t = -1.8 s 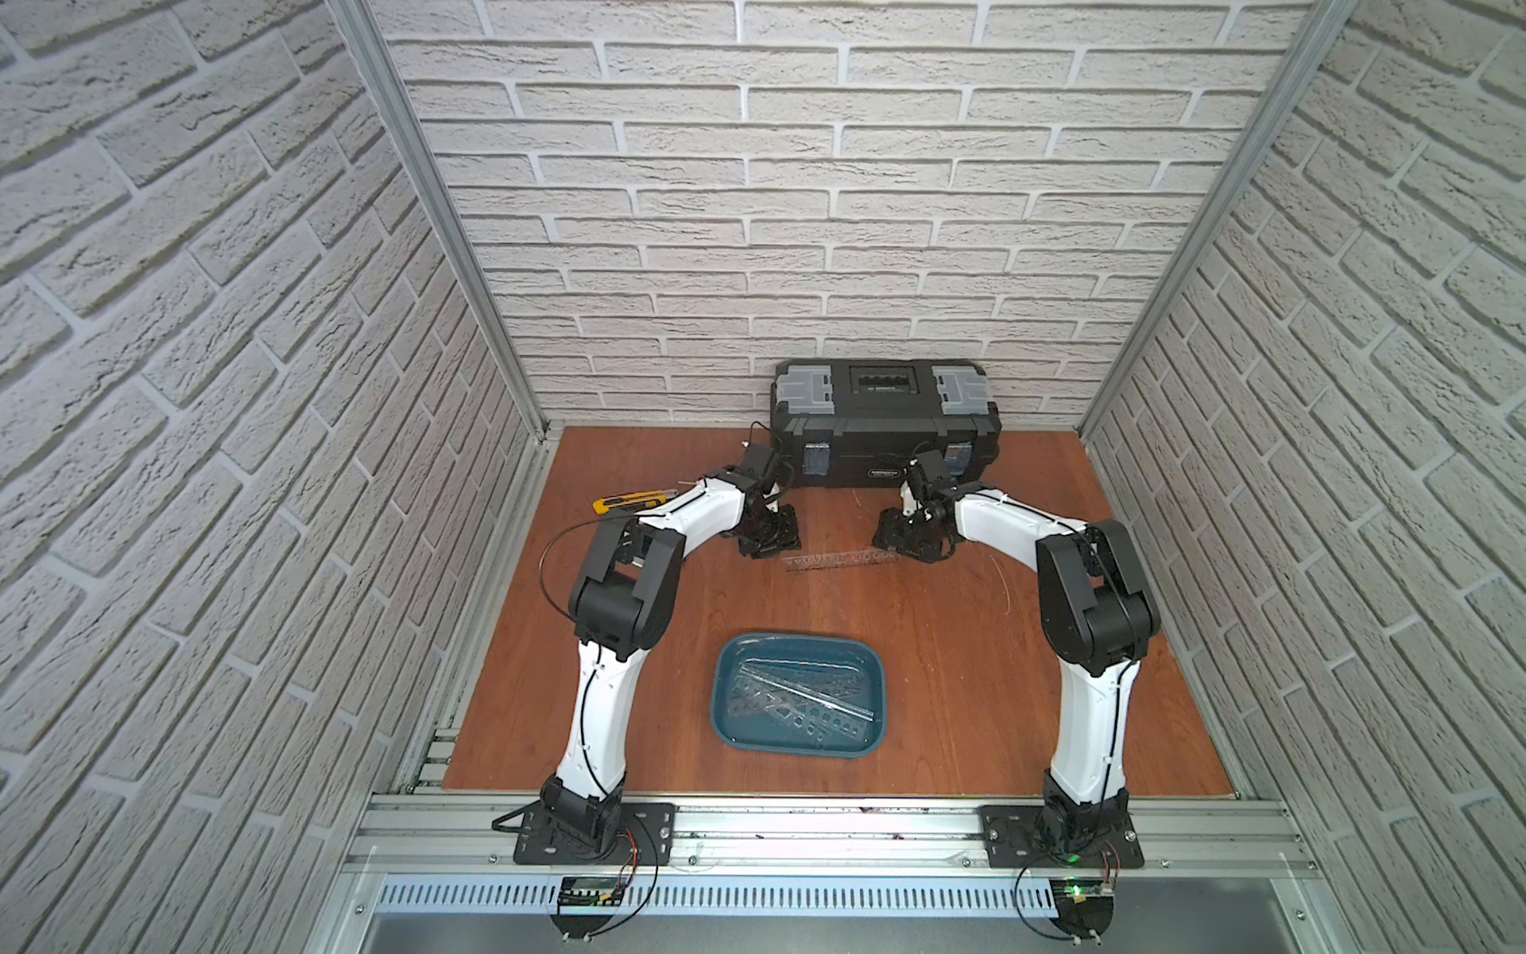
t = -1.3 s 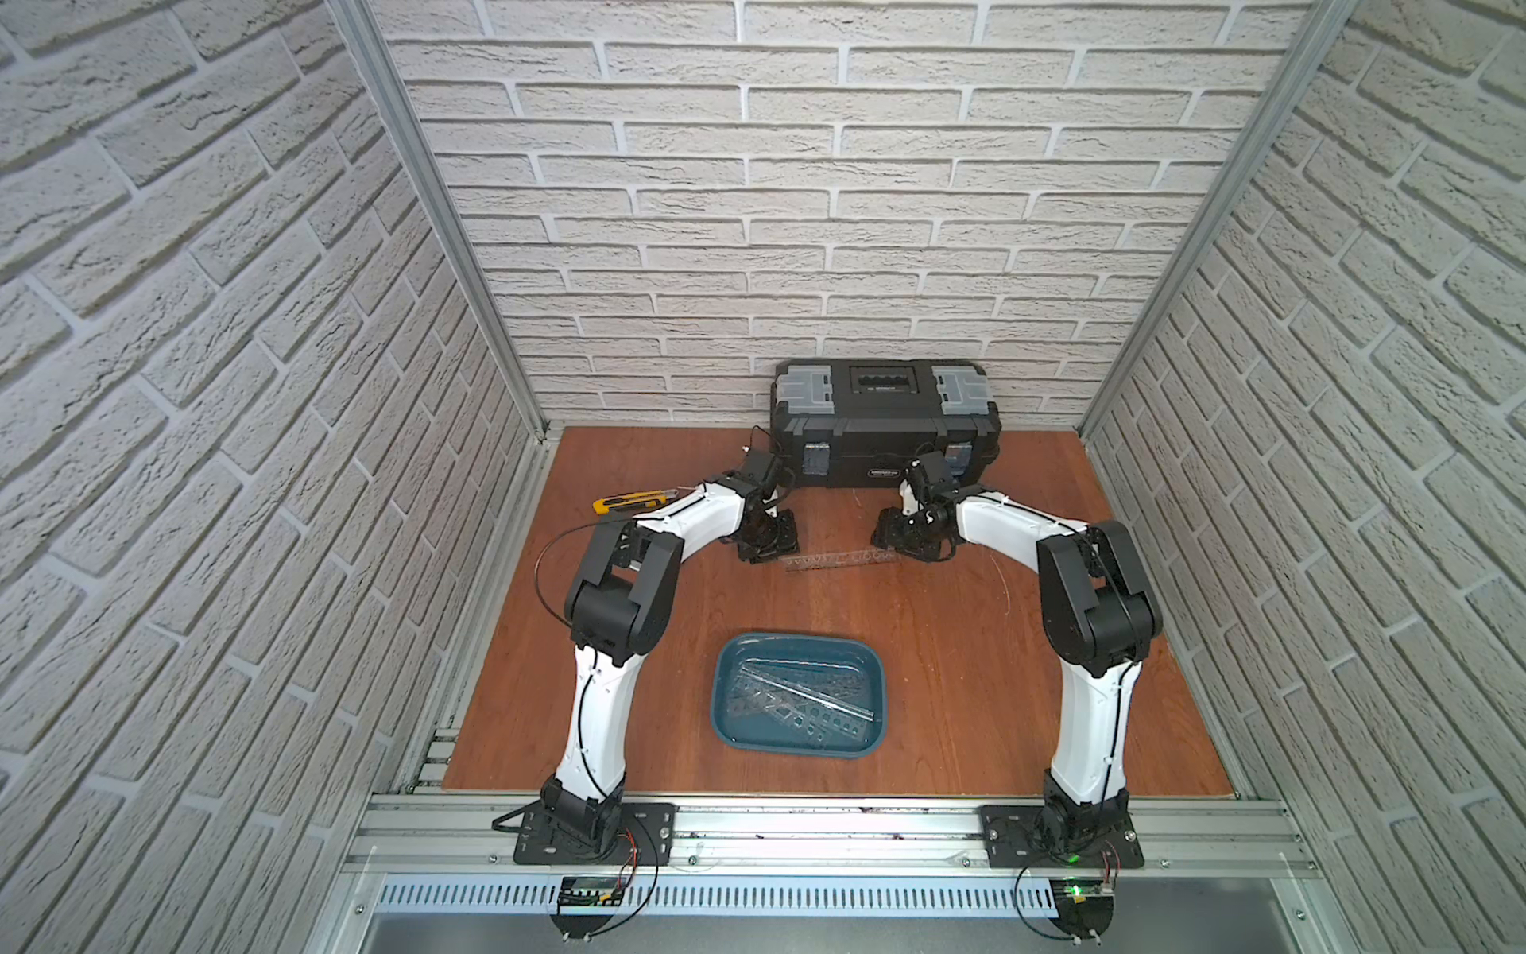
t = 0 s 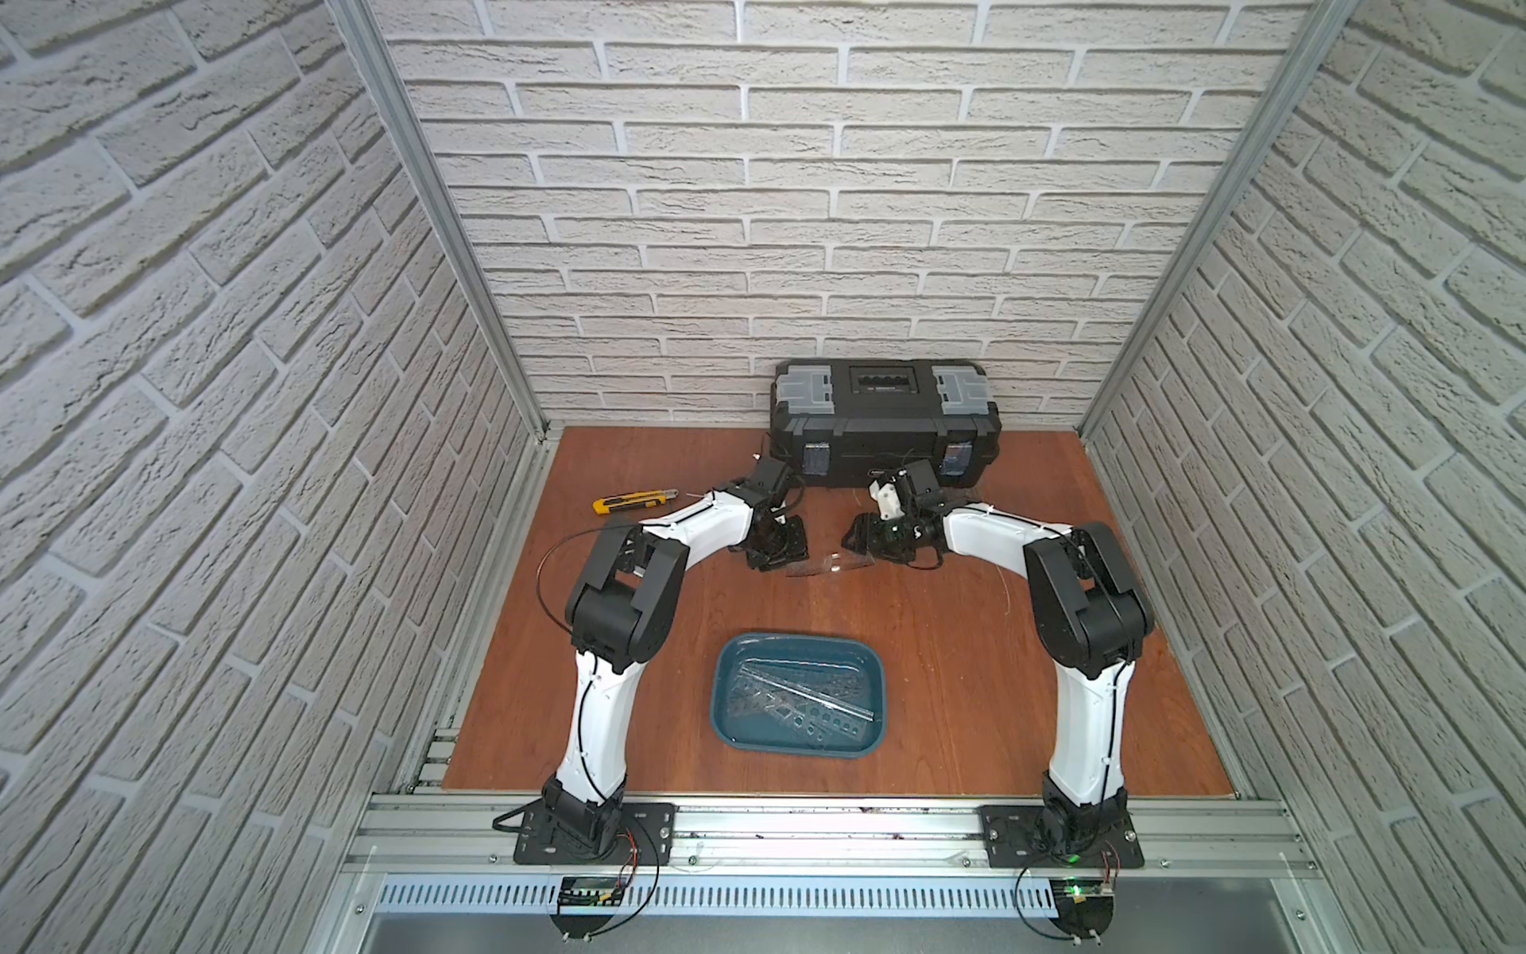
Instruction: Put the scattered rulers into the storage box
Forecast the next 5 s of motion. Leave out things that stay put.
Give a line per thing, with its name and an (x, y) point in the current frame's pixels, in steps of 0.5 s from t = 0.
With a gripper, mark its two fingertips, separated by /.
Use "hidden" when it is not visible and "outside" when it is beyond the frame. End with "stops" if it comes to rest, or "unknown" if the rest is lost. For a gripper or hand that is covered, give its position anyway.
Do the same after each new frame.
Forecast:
clear plastic ruler: (827, 563) (967, 670) (1006, 699) (1018, 706) (1018, 706) (1018, 723) (1020, 725) stops
left gripper: (763, 570)/(804, 560) (769, 570)/(809, 558) (832, 588)/(867, 574) (900, 619)/(930, 604) (930, 687)/(966, 677) (947, 713)/(987, 706) (951, 729)/(994, 726) (949, 732)/(992, 730) (949, 737)/(992, 735) (953, 743)/(998, 745) (956, 742)/(1001, 744)
right gripper: (844, 541)/(863, 556) (824, 553)/(845, 568) (906, 543)/(920, 566) (1005, 532)/(1013, 568) (1068, 546)/(1080, 591) (1056, 553)/(1073, 601) (1061, 556)/(1078, 608) (1059, 556)/(1078, 608) (1066, 558)/(1083, 611) (1074, 556)/(1093, 613) (1077, 558)/(1097, 615)

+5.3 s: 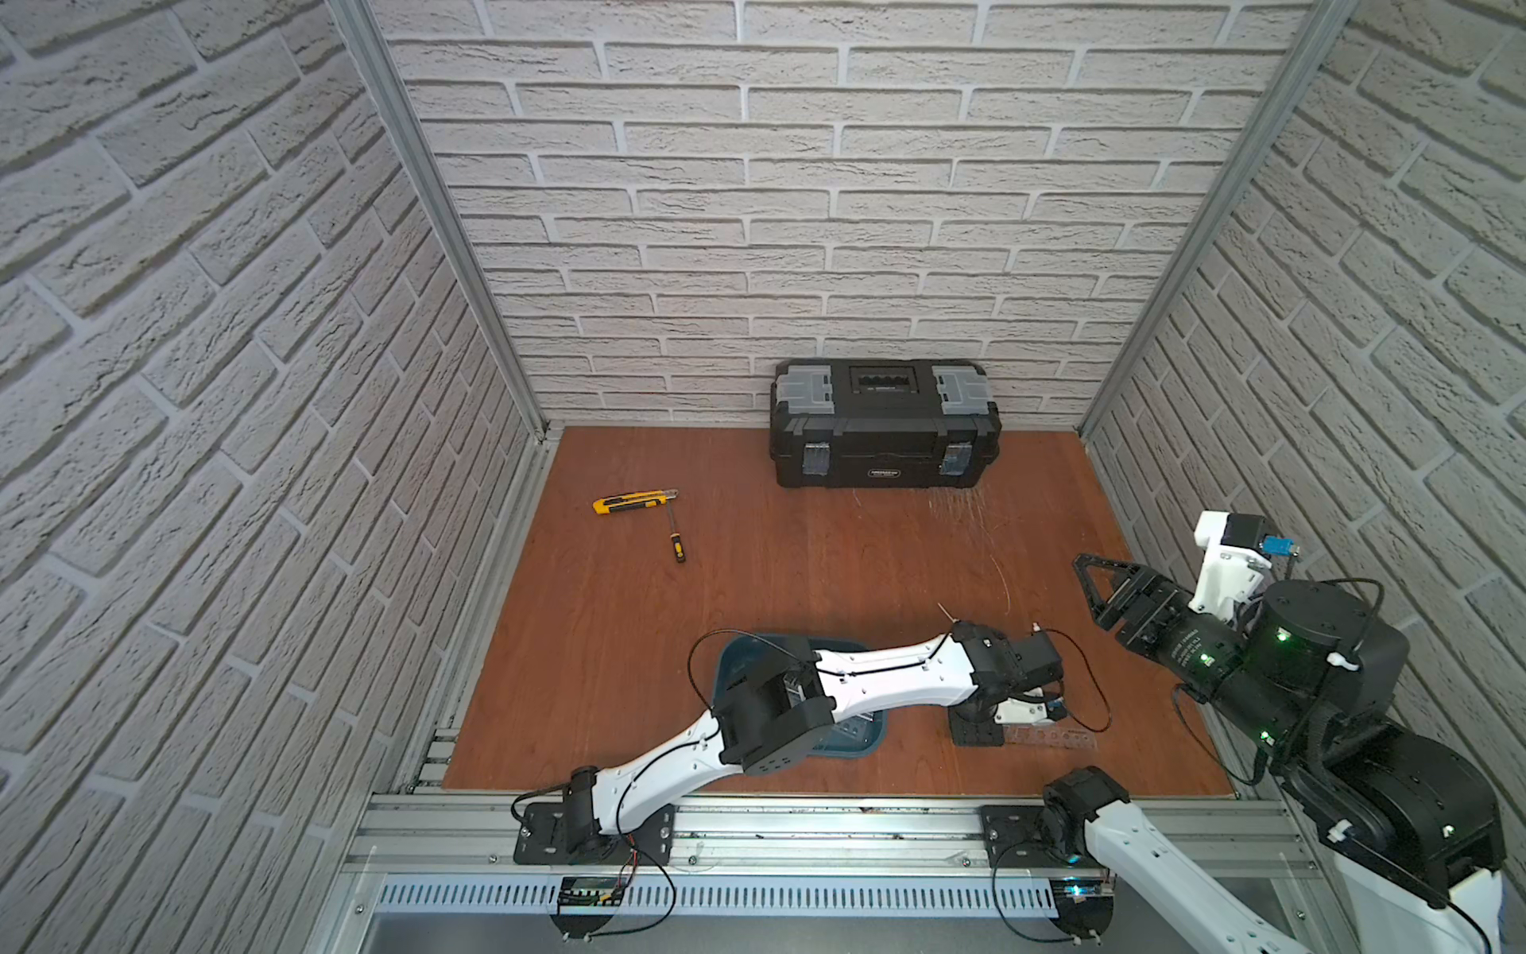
clear plastic ruler: (1025, 735) (986, 683) (937, 627) (897, 596) (875, 580) (874, 580) (872, 580) (868, 580) (861, 563) (854, 549) (851, 545)
left gripper: (956, 742)/(1001, 744) (920, 683)/(958, 674) (877, 620)/(908, 606) (848, 586)/(877, 570) (811, 537)/(832, 522) (780, 557)/(827, 551) (793, 574)/(838, 565) (789, 580)/(835, 575) stops
right gripper: (1078, 558)/(1097, 615) (1044, 566)/(1058, 612) (994, 575)/(1001, 606) (954, 565)/(959, 590) (923, 558)/(928, 580) (905, 561)/(914, 578) (908, 564)/(918, 580) (906, 568)/(918, 582) (891, 551)/(903, 565) (876, 541)/(889, 556) (866, 552)/(880, 563)

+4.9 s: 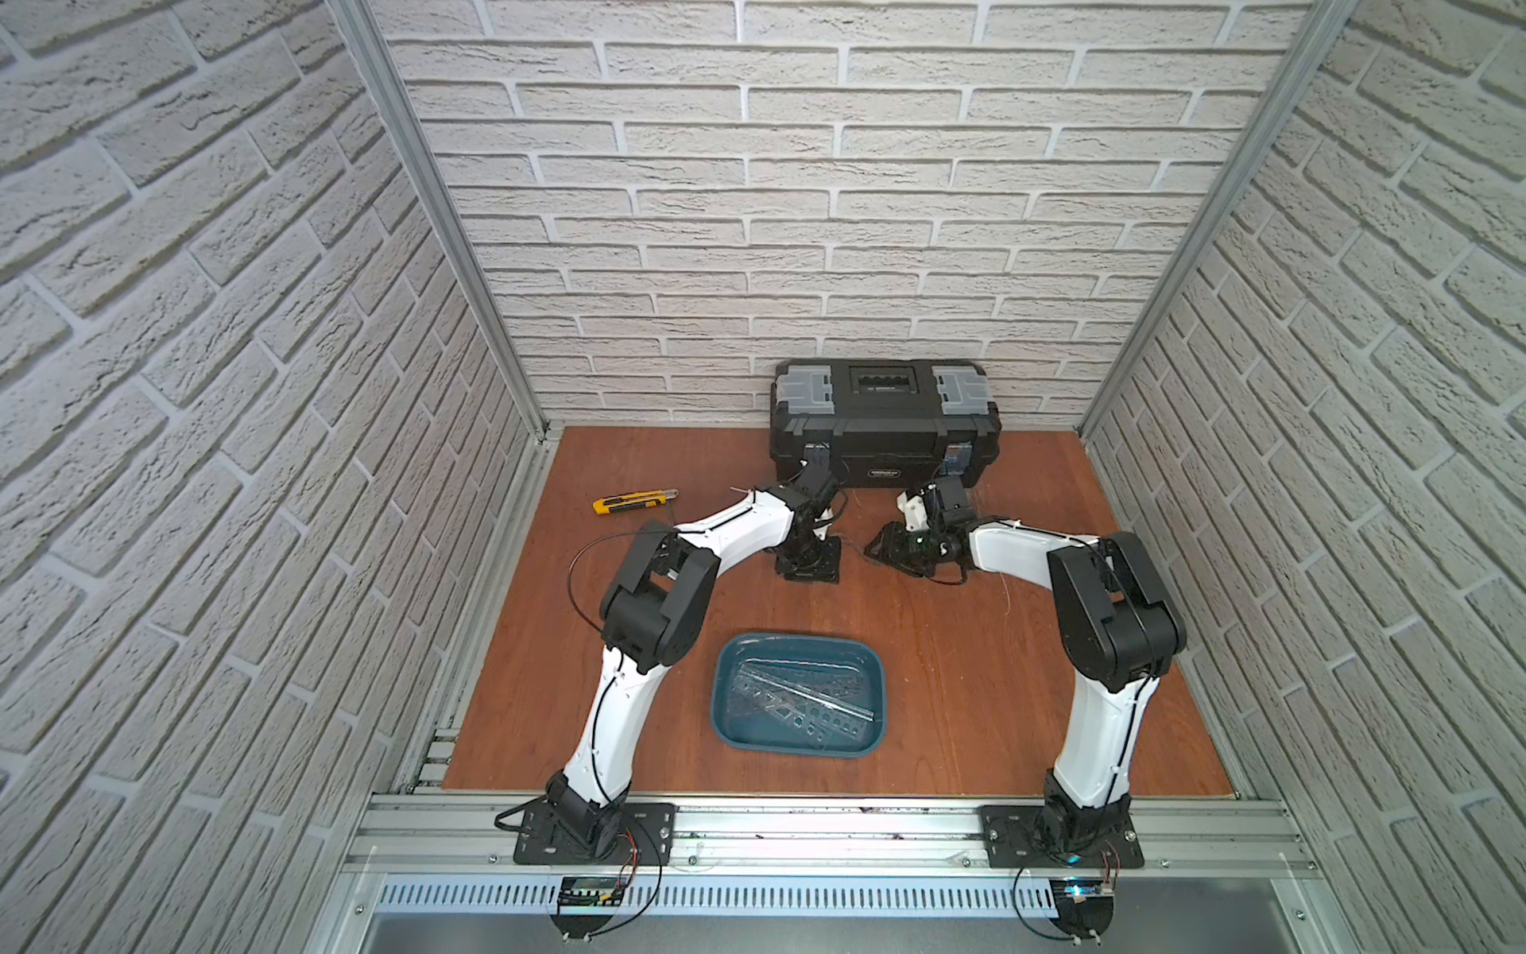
clear plastic ruler: (851, 544) (851, 548) (869, 558) (869, 620) (844, 690) (827, 710) (815, 711) (799, 707) stops
left gripper: (794, 580)/(837, 580) (790, 577)/(826, 584) (800, 590)/(825, 600) (793, 651)/(811, 661) (769, 713)/(786, 724) (753, 723)/(770, 734) (749, 699)/(768, 713) (721, 548)/(743, 553) (659, 542)/(686, 542) (598, 581)/(627, 579) (613, 573)/(641, 573)
right gripper: (866, 549)/(880, 560) (866, 560)/(880, 572) (886, 554)/(899, 571) (918, 562)/(931, 584) (938, 577)/(954, 603) (937, 581)/(955, 607) (935, 577)/(951, 603) (944, 494)/(950, 524) (953, 514)/(956, 544) (961, 564)/(963, 593) (962, 567)/(964, 598)

